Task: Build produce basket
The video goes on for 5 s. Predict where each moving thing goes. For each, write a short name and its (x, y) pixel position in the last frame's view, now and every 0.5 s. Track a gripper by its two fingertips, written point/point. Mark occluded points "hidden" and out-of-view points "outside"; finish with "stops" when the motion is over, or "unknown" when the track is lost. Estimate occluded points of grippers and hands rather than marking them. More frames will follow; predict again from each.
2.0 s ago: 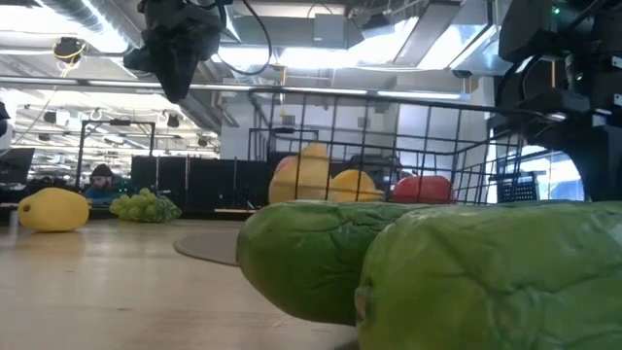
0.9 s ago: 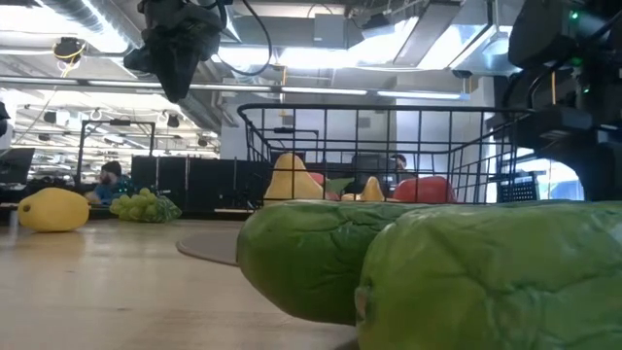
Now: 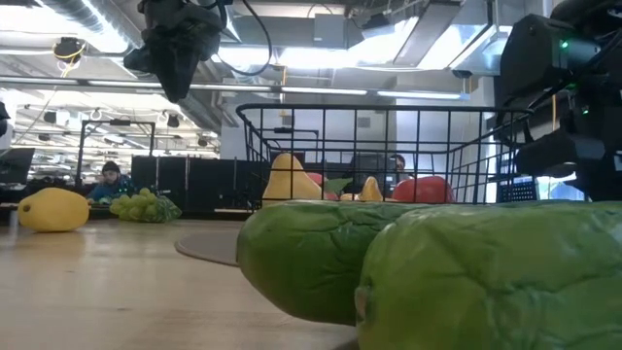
orange carrot: hidden hidden (594, 92) (515, 32) (463, 49) (471, 72) (454, 107) (393, 139) (361, 160) (345, 175) (343, 177)
robot's left gripper: (179, 101)/(184, 97) (179, 101)/(184, 97) (185, 100)/(190, 97) (193, 99)/(198, 95) (194, 97)/(200, 93) (195, 97)/(200, 93) (197, 97)/(202, 92) stops
robot's right gripper: outside outside (569, 89)/(569, 89) (452, 47)/(452, 47) (405, 64)/(405, 64) (416, 99)/(416, 99) (408, 127)/(408, 127) (343, 134)/(343, 134) (313, 143)/(313, 143) (304, 158)/(304, 158) (304, 161)/(303, 162)

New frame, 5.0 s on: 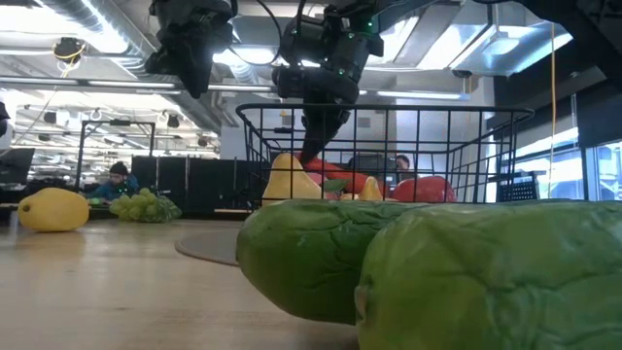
robot's left gripper: (201, 96)/(206, 91) (201, 96)/(206, 92) (209, 94)/(213, 89) (233, 79)/(234, 74) (240, 76)/(241, 71) (246, 73)/(248, 67) stops
robot's right gripper: (304, 161)/(303, 162) (314, 146)/(313, 149) (351, 64)/(350, 70) (416, 3)/(419, 12) outside outside outside outside outside outside outside

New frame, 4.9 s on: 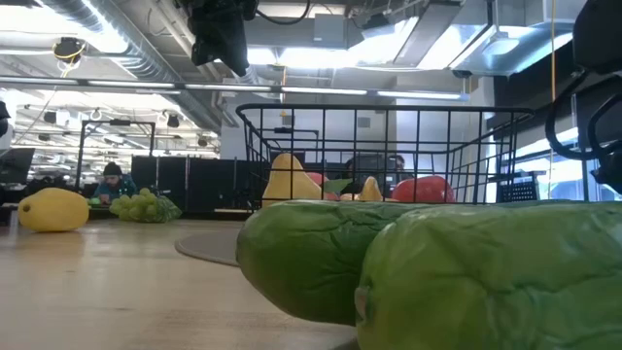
dark purple eggplant: hidden (608, 170) (579, 56) (465, 40) (365, 75) (324, 126) (323, 157) (323, 169) stops
robot's left gripper: (246, 73)/(248, 66) (246, 73)/(248, 67) (246, 73)/(248, 67) (246, 63)/(246, 56) (247, 56)/(245, 48) (246, 56)/(245, 48) (246, 56)/(245, 48) (240, 59)/(239, 51) (214, 65)/(217, 58) (209, 61)/(213, 56) (207, 70)/(214, 66)
robot's right gripper: outside outside outside (483, 65)/(487, 69) (351, 89)/(352, 91) (338, 159)/(337, 159) (340, 177)/(338, 176) (343, 173)/(340, 173) (350, 103)/(350, 109) (392, 30)/(383, 46) (415, 19)/(404, 36)

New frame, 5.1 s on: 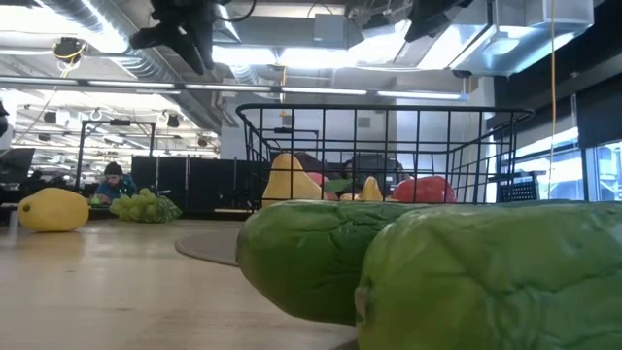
green grape bunch: (145, 207) (145, 207) (145, 207) (145, 207) (145, 207) (145, 207) (145, 207) (145, 207) (144, 207) (143, 207) (161, 183)
robot's left gripper: (206, 73)/(213, 69) (191, 113)/(199, 111) (159, 145)/(166, 146) (147, 170)/(154, 172) (146, 173)/(152, 175) (144, 186)/(150, 187) (148, 187)/(154, 189) (146, 186)/(152, 189) (142, 198)/(148, 200) (145, 199)/(145, 199) (163, 174)/(163, 174)
robot's right gripper: (419, 21)/(407, 38) (432, 29)/(419, 46) (437, 31)/(424, 48) stops

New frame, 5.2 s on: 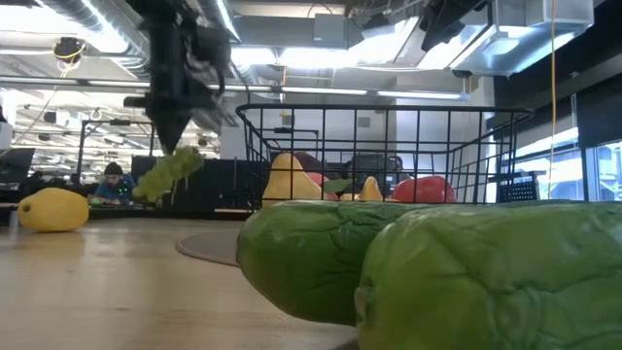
green grape bunch: (168, 174) (232, 96) (301, 30) (362, 33) (413, 84) (429, 118) (431, 124) (432, 122) (439, 132) (449, 140) (453, 135)
robot's left gripper: (171, 151)/(171, 151) (212, 93)/(212, 93) (284, 9)/(284, 9) (349, 6)/(349, 6) (399, 57)/(399, 57) (406, 100)/(406, 100) (406, 103)/(406, 103) (408, 97)/(408, 97) (412, 114)/(412, 114) (426, 111)/(426, 111) (432, 103)/(432, 103)
robot's right gripper: (436, 30)/(424, 48) (436, 30)/(427, 45) (453, 0)/(445, 17) outside/(448, 16) outside/(449, 16) outside/(449, 16) outside/(448, 17) outside/(455, 0) outside stops

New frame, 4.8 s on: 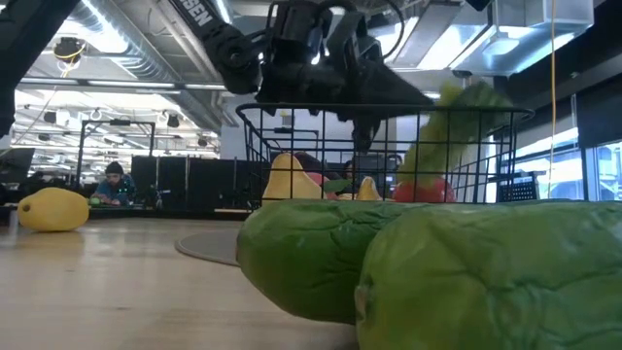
green grape bunch: (451, 130) (455, 142) (458, 148) (461, 162) (464, 177) stops
robot's left gripper: (429, 100)/(429, 100) (432, 110)/(432, 110) (431, 119)/(431, 119) (429, 129)/(430, 120) (432, 98)/(433, 89) (396, 83)/(397, 76) (325, 102)/(328, 97) (280, 122)/(282, 119) (283, 149)/(281, 147) (293, 172)/(291, 172) (290, 186)/(289, 186)
robot's right gripper: outside outside outside outside outside outside outside outside outside/(440, 8) stops

